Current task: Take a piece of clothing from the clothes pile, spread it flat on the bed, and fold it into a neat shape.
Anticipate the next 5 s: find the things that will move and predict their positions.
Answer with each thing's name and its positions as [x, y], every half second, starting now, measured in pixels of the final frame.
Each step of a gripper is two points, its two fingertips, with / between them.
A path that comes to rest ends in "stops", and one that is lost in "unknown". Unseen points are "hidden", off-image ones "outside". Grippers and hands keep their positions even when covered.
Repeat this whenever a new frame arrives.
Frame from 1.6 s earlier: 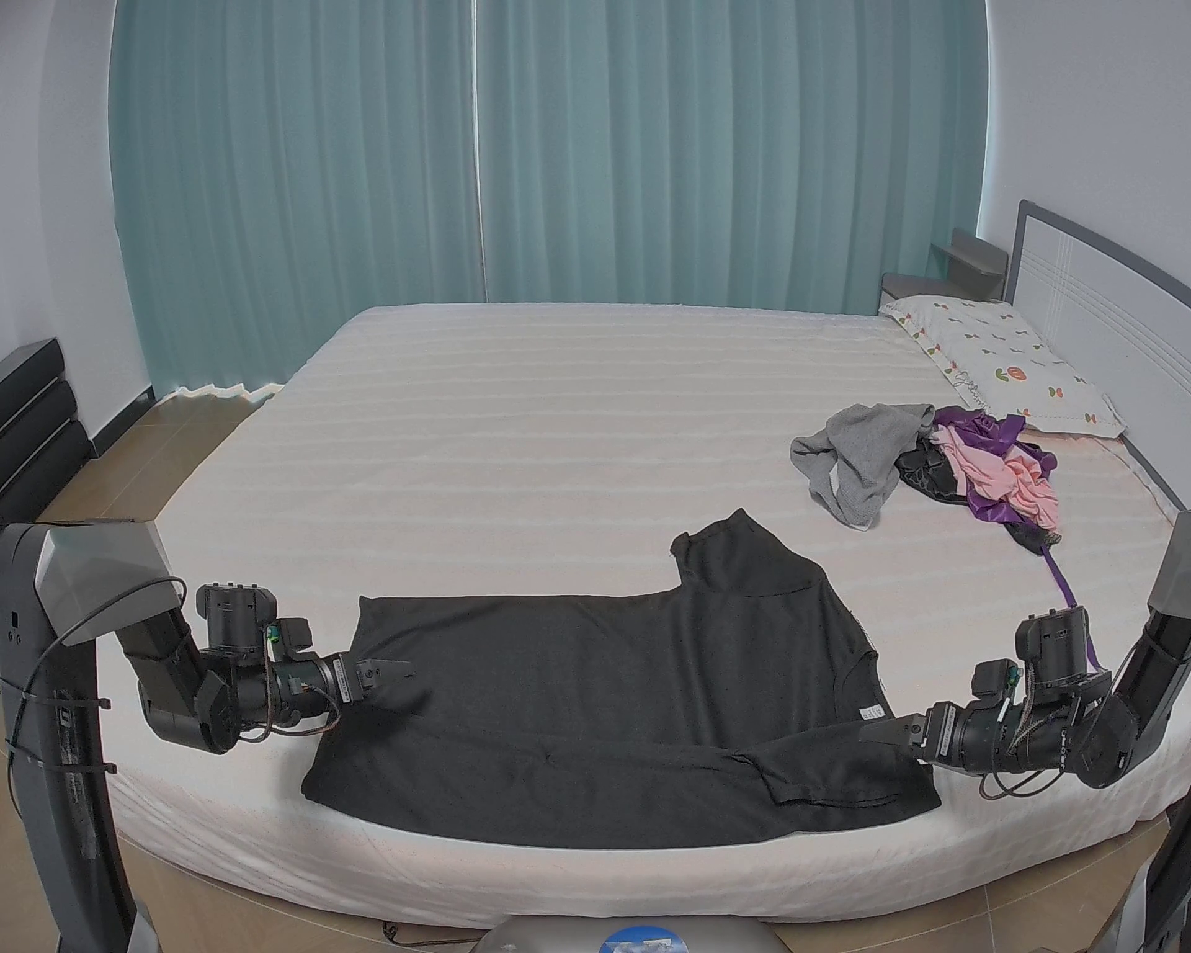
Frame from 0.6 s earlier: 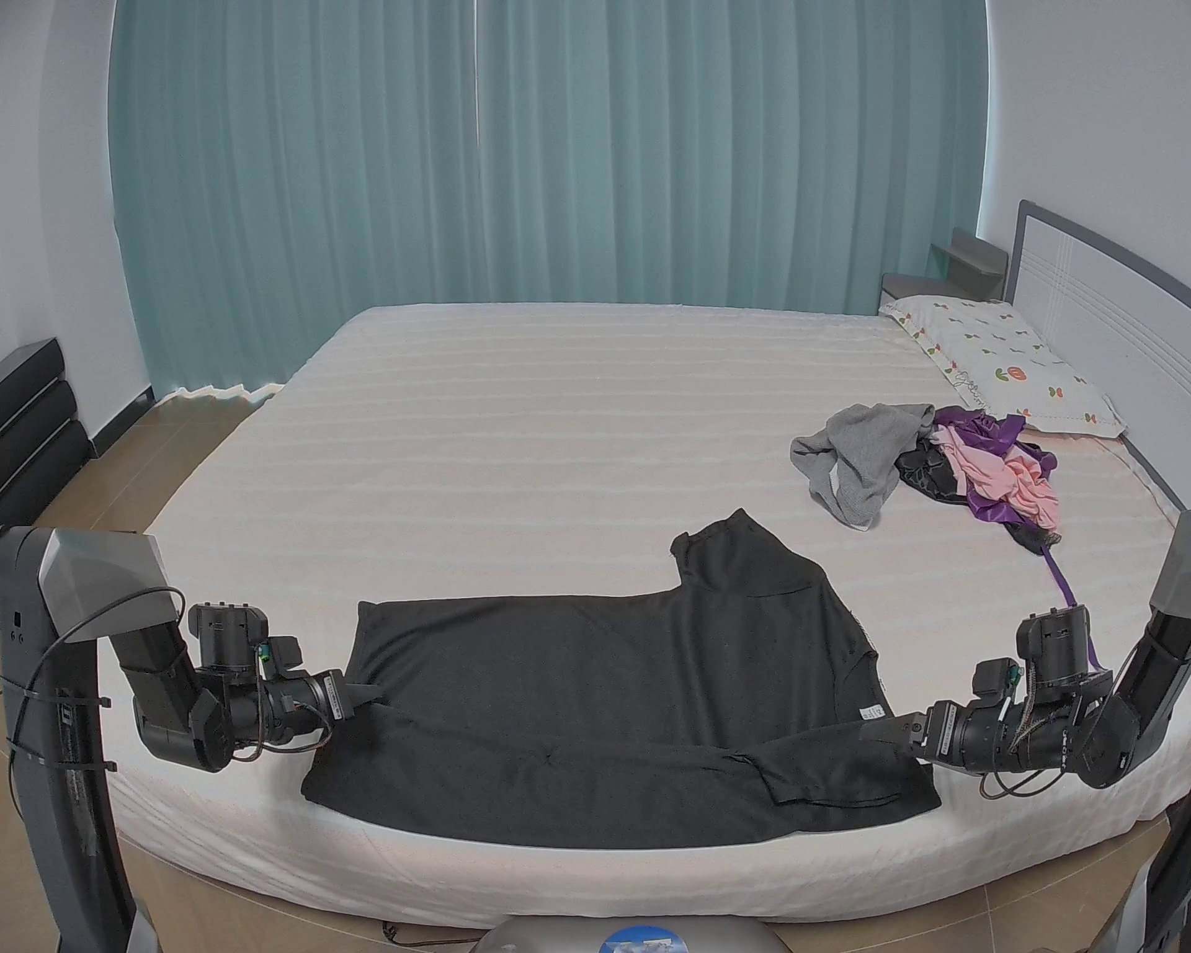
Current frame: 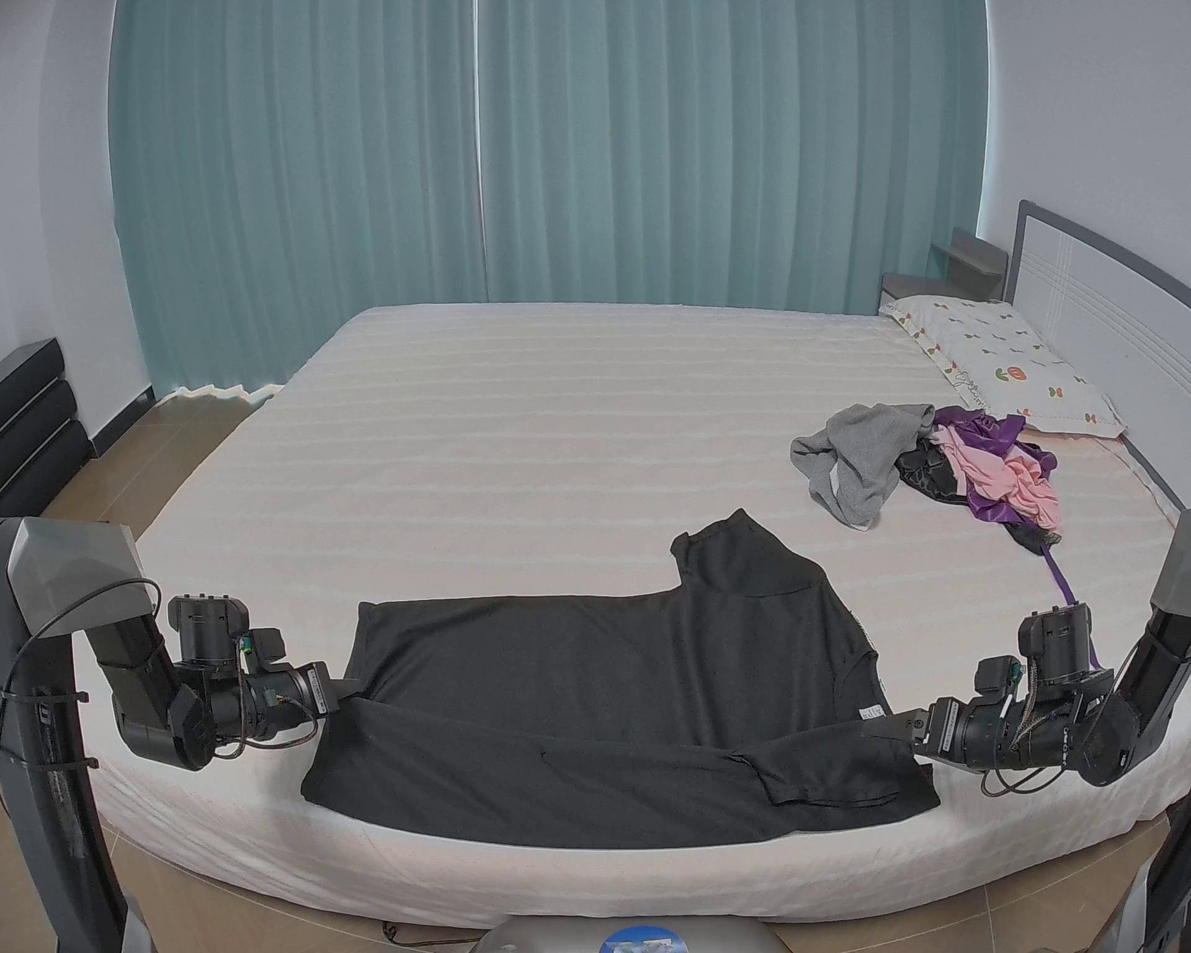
robot's left gripper: [353, 687]/[358, 686] [346, 689]/[351, 687] [340, 679]/[344, 678] [341, 680]/[345, 678] [340, 682]/[344, 680] [329, 696]/[334, 695] [306, 711]/[310, 710] [296, 718]/[300, 716] [290, 736]/[294, 735] [291, 766]/[296, 765] [298, 763]/[303, 762]
robot's right gripper: [866, 731]/[918, 751] [862, 725]/[912, 745] [849, 707]/[896, 725] [842, 719]/[887, 732] [877, 727]/[880, 727] [908, 723]/[910, 723] [933, 713]/[934, 714] [943, 716]/[944, 716] [953, 725]/[955, 725] [959, 765]/[962, 765] [964, 749]/[966, 749]

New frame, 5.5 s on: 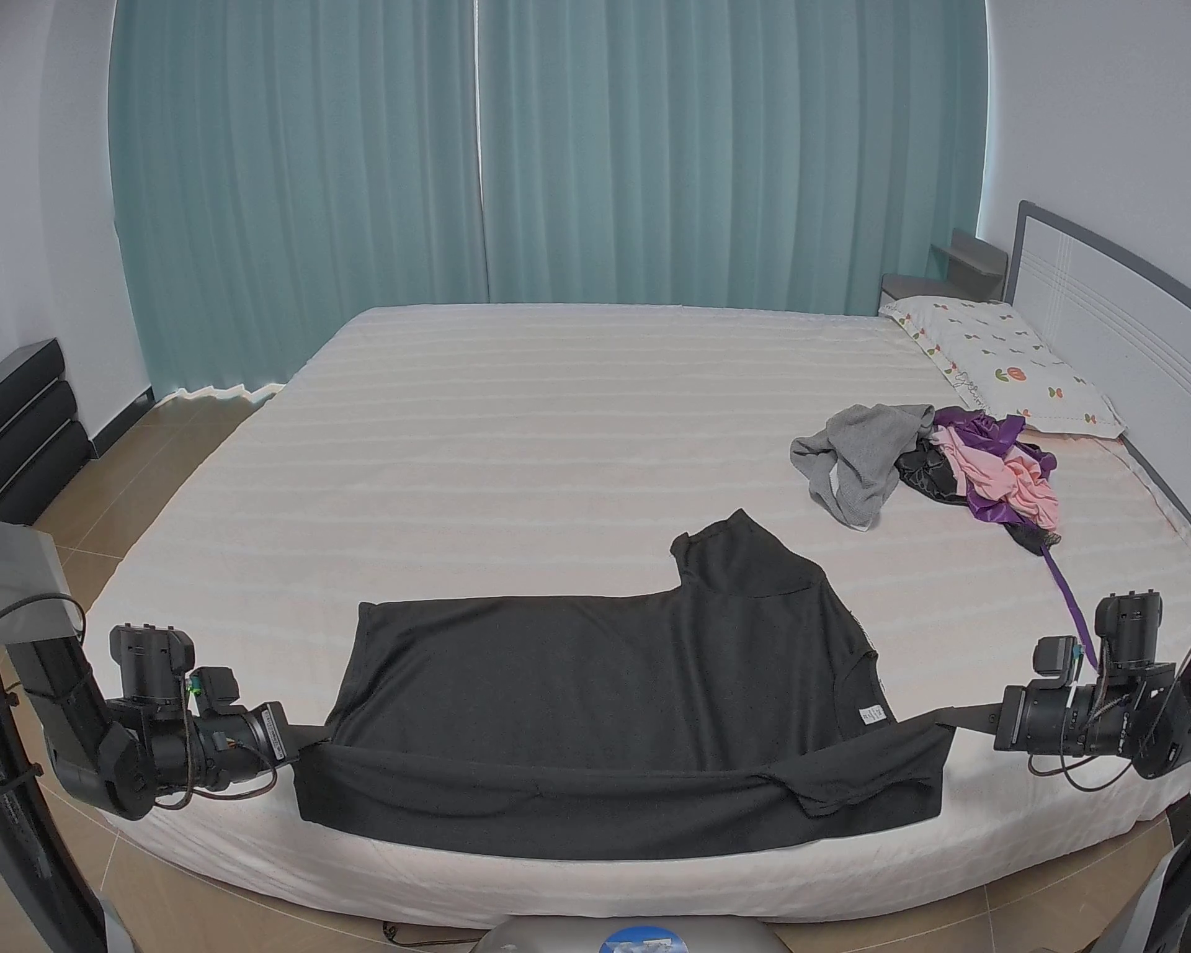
black T-shirt: [631, 711] [632, 708] [633, 707] [632, 707] [632, 706] [631, 706] [631, 704] [631, 702] [629, 685] [627, 672] [627, 672]
robot's left gripper: [321, 736]/[325, 734] [328, 721]/[333, 719] [315, 718]/[319, 716] [322, 717]/[327, 715] [344, 716]/[348, 714] [326, 731]/[377, 699] [301, 734]/[341, 684] [297, 753]/[332, 697] stops
robot's right gripper: [939, 718]/[941, 719] [913, 697]/[915, 697] [922, 697]/[924, 698] [919, 689]/[922, 689] [888, 695]/[891, 696] [866, 688]/[904, 714] [839, 693]/[880, 732] [811, 747]/[852, 796] [804, 701]/[840, 758] [803, 685]/[837, 742] [804, 673]/[837, 730]

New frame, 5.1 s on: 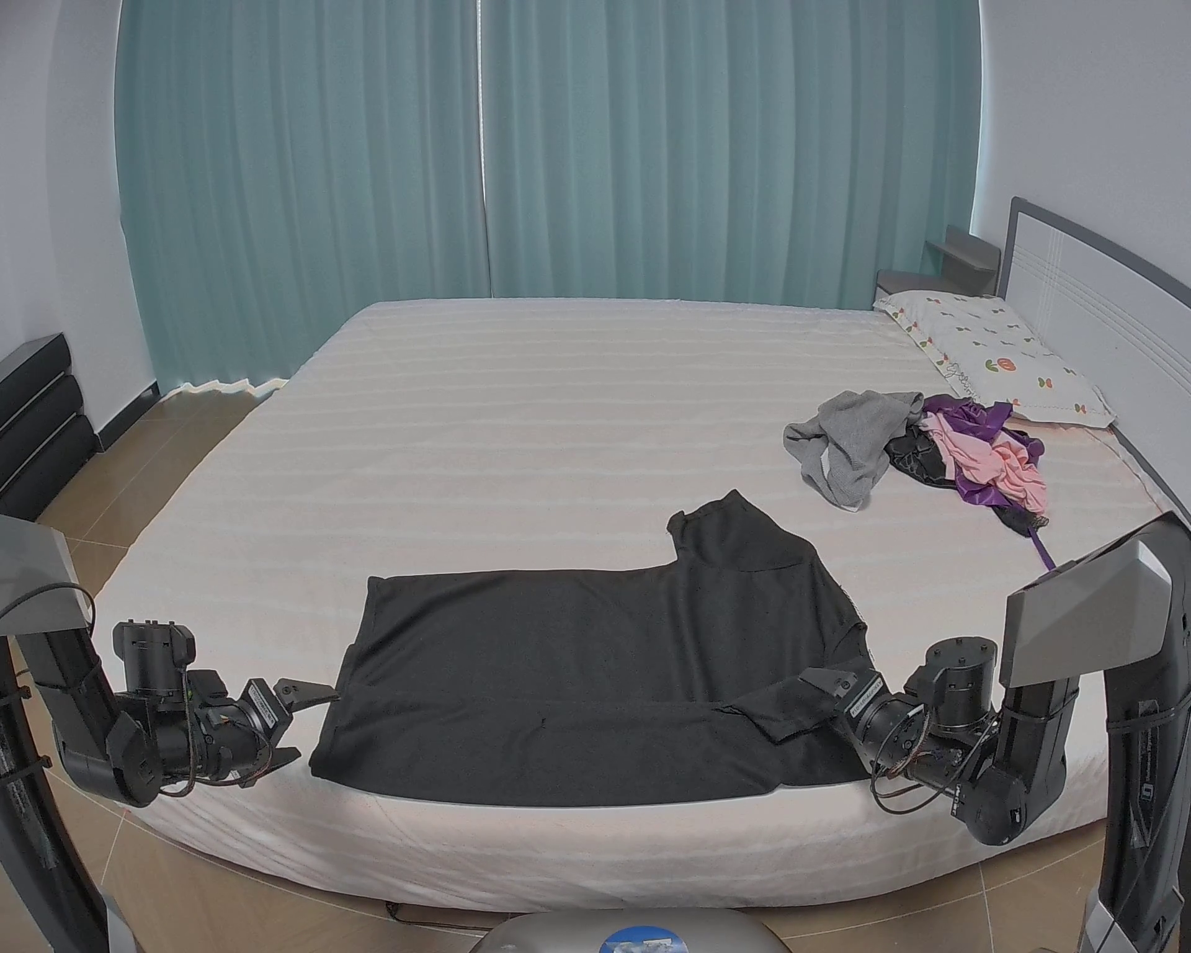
robot's right gripper: [806, 678]/[833, 724] [823, 707]/[825, 710] [832, 724]/[835, 728] [793, 680]/[831, 735] [800, 679]/[815, 703] [817, 710]/[819, 713] [827, 741]/[830, 743] [826, 717]/[876, 758] [858, 688]/[893, 736] [815, 717]/[855, 766] [806, 707]/[848, 756]

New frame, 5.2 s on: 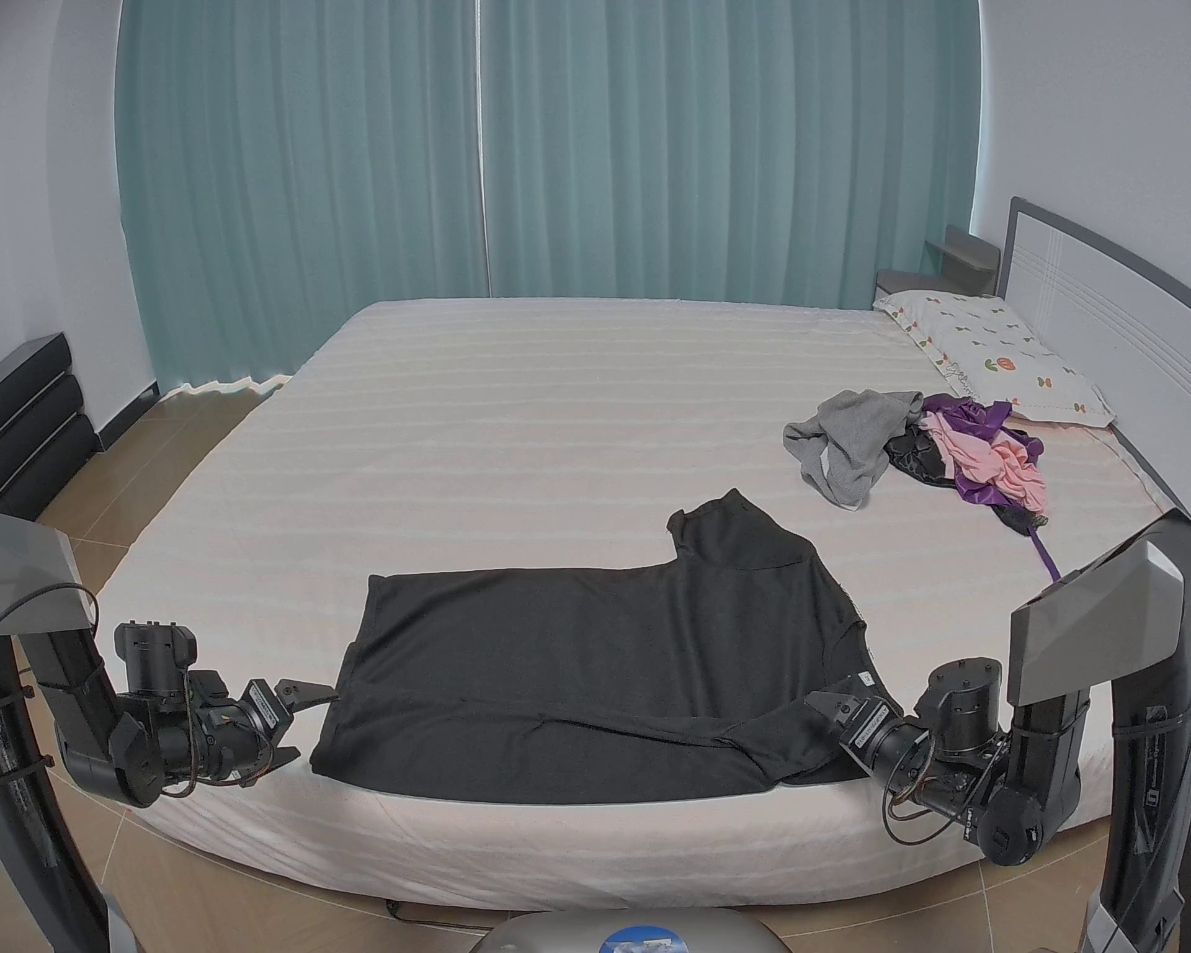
black T-shirt: [627, 672] [627, 672] [627, 672] [628, 685] [631, 707] stops
robot's left gripper: [297, 751]/[334, 696] [298, 751]/[334, 696] [298, 751]/[334, 695] [296, 740]/[329, 681] [310, 709]/[352, 660] [336, 708]/[389, 682] [339, 724]/[389, 700] [355, 723]/[358, 721] stops
robot's right gripper: [813, 702]/[858, 750] [840, 688]/[895, 730] [872, 678]/[923, 720] [872, 672]/[912, 718] [869, 672]/[901, 717] [858, 662]/[891, 697] [862, 666]/[896, 700] [853, 689]/[889, 710] [840, 725]/[877, 736] [873, 727]/[875, 728] [885, 711]/[887, 712]

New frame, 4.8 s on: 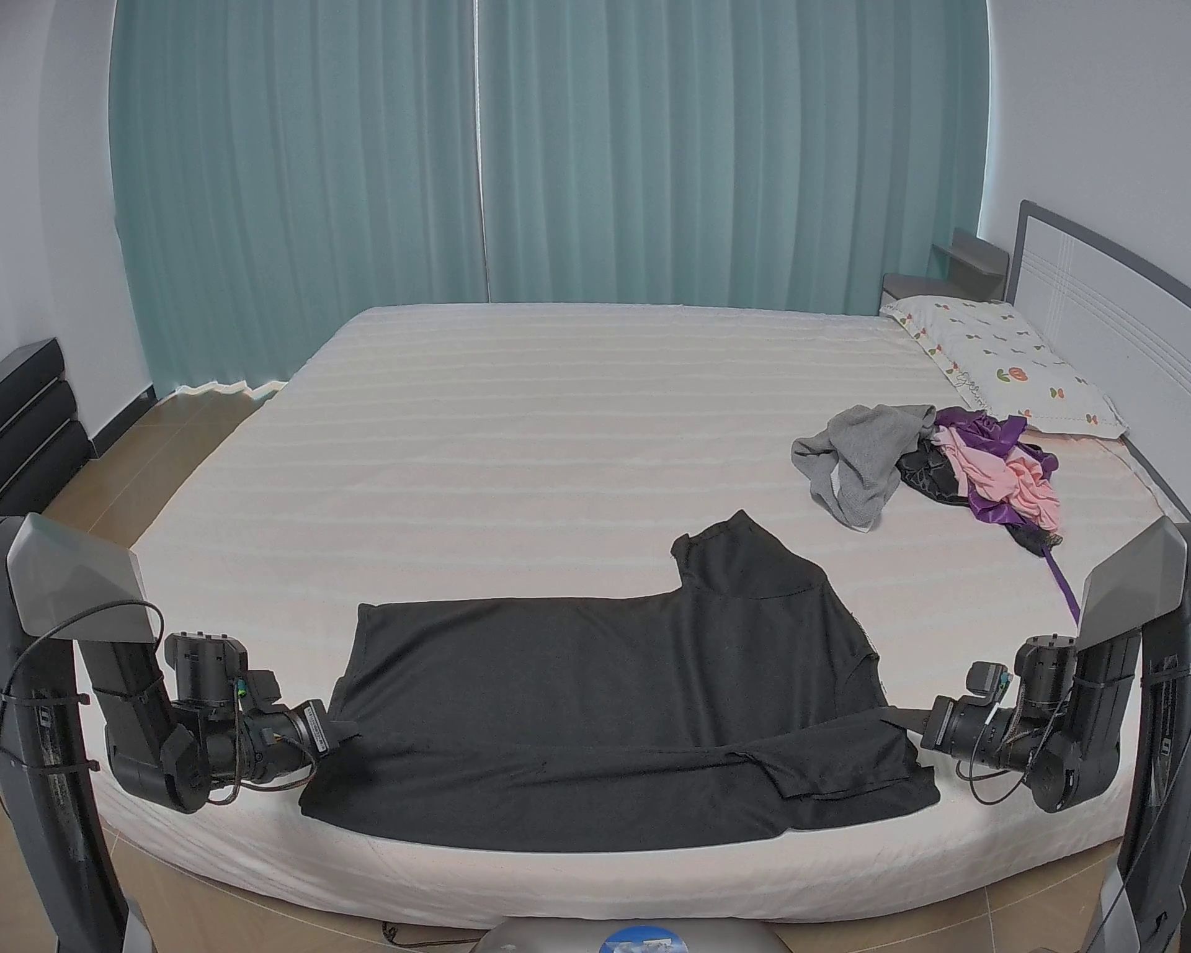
black T-shirt: [631, 707] [631, 707] [631, 707] [631, 707] [631, 713] [631, 736] stops
robot's left gripper: [353, 731]/[357, 729] [347, 729]/[350, 727] [342, 730]/[346, 728] [323, 740]/[364, 717] [308, 721]/[356, 684] [311, 699]/[353, 653] [330, 636]/[372, 588] [345, 624]/[396, 585] [349, 636]/[400, 598] [356, 636]/[388, 613] [350, 613]/[353, 611]
robot's right gripper: [884, 715]/[886, 716] [882, 710]/[884, 710] [881, 709]/[883, 709] [863, 710]/[896, 723] [881, 683]/[910, 715] [880, 685]/[908, 717] [879, 688]/[908, 721] [876, 700]/[905, 732] [875, 701]/[904, 733] [876, 697]/[904, 731] [881, 654]/[910, 692]

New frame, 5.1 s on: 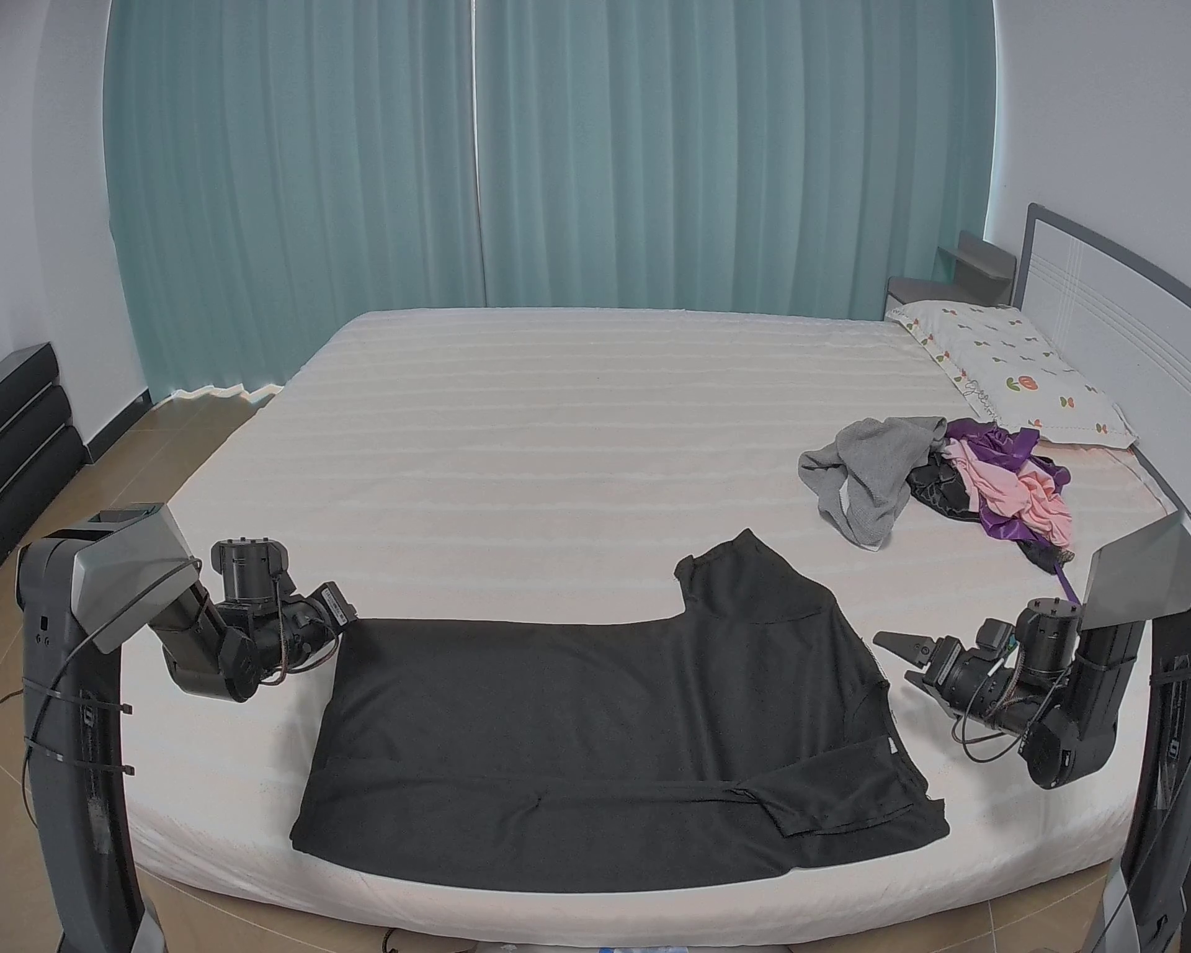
robot's left gripper: [351, 614]/[353, 612] [352, 613]/[355, 610] [350, 618]/[353, 615] [350, 617]/[353, 615] [349, 615]/[351, 612] [336, 590]/[339, 588] [327, 586]/[329, 583] [325, 585]/[328, 582] [327, 598]/[330, 595] [328, 592]/[330, 589] [323, 621]/[325, 619]
robot's right gripper: [878, 642]/[908, 679] [831, 594]/[866, 632] [802, 553]/[847, 589] [797, 570]/[834, 598] [831, 578]/[833, 580] [846, 554]/[848, 556] [847, 552]/[849, 554] [849, 551]/[851, 553] [863, 558]/[865, 560] [868, 559]/[870, 561] [879, 600]/[881, 603]

